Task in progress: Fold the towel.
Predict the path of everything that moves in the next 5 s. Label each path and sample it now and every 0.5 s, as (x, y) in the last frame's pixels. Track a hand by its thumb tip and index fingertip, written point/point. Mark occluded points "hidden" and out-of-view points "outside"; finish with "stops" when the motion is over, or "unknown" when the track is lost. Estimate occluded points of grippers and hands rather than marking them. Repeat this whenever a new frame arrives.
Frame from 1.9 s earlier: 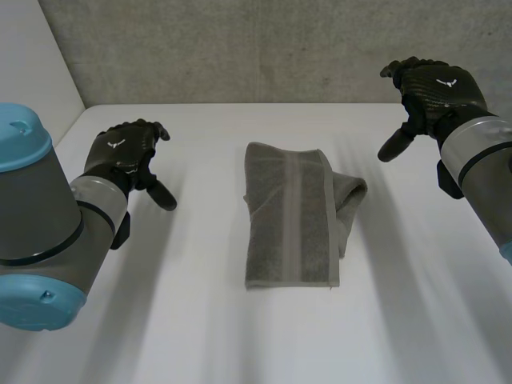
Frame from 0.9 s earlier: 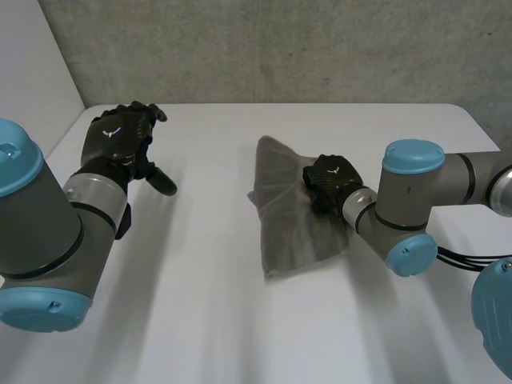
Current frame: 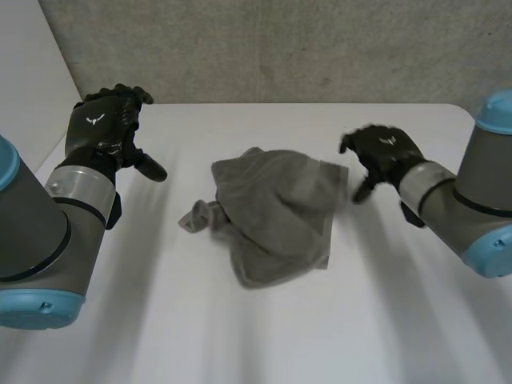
gray towel: (273, 211) (271, 211) (271, 211) (271, 211) (273, 206) (276, 212) (269, 159) (262, 81) (261, 160) (261, 216) (261, 220)
left hand: (162, 177)/(150, 102) (176, 197)/(175, 128) (186, 225)/(212, 173) (194, 227)/(214, 192) (191, 209)/(203, 190) (175, 182)/(184, 171) (171, 187)/(182, 176) outside outside (133, 218)/(144, 208) (136, 223)/(146, 213)
right hand: (357, 199)/(342, 150) (369, 229)/(337, 158) (340, 280)/(299, 219) (326, 271)/(295, 232) (332, 232)/(313, 212) (359, 194)/(347, 184) (368, 210)/(354, 203) outside outside (374, 237)/(362, 227) (389, 256)/(376, 245)

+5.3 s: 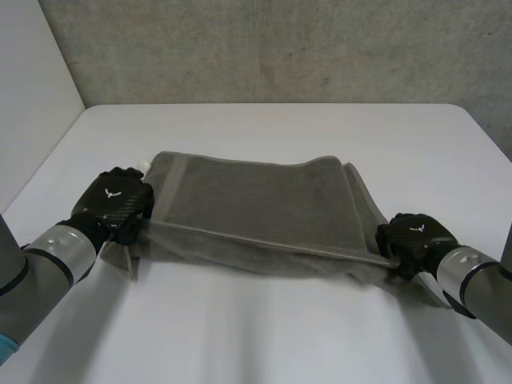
gray towel: (261, 222) (262, 222) (262, 222) (263, 222) (269, 195) (258, 171) (260, 83) (266, 155) (269, 215) (265, 224) (261, 231)
left hand: (138, 226)/(147, 215) (133, 241)/(142, 229) (129, 255)/(136, 243) (125, 270)/(130, 257) (77, 168)/(84, 154) (70, 150)/(82, 137) outside outside (92, 167)/(103, 155) (120, 181)/(128, 169) (143, 196)/(150, 178)
right hand: (398, 267)/(385, 255) (403, 260)/(392, 248) (409, 253)/(399, 241) (415, 246)/(406, 234) (445, 188)/(435, 174) (454, 146)/(440, 130) outside outside (445, 166)/(431, 153) (411, 182)/(398, 167) (387, 198)/(372, 177)

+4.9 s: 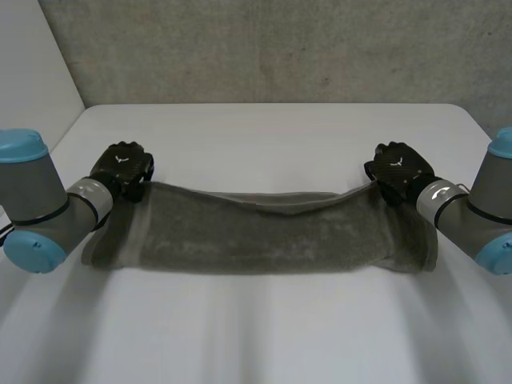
gray towel: (261, 231) (261, 230) (261, 231) (261, 231) (290, 234) (320, 239) (283, 241) (273, 242) stops
left hand: (142, 192)/(148, 179) (147, 214)/(159, 172) (131, 196)/(143, 145) (139, 213)/(148, 156) (143, 218)/(151, 161) (141, 218)/(150, 161) (140, 216)/(148, 158) (177, 210)/(185, 153) (221, 237)/(229, 197) (196, 252)/(199, 220) (190, 262)/(195, 243)
right hand: (385, 194)/(372, 178) (394, 212)/(371, 174) (417, 185)/(394, 118) (422, 269)/(394, 221) (457, 233)/(444, 216) (433, 212)/(421, 197) (240, 249)/(226, 234) (336, 245)/(295, 181) (367, 296)/(333, 242) stops

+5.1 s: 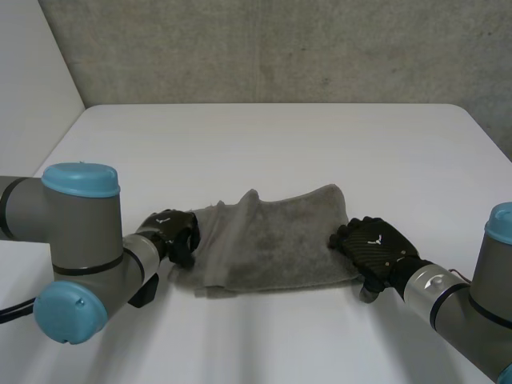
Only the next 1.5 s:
left hand: (189, 264)/(194, 247) (172, 268)/(176, 253) (172, 281)/(175, 256) (176, 286)/(179, 222)
right hand: (367, 297)/(332, 243) (368, 295)/(335, 245) (369, 283)/(342, 247) (369, 271)/(350, 244)

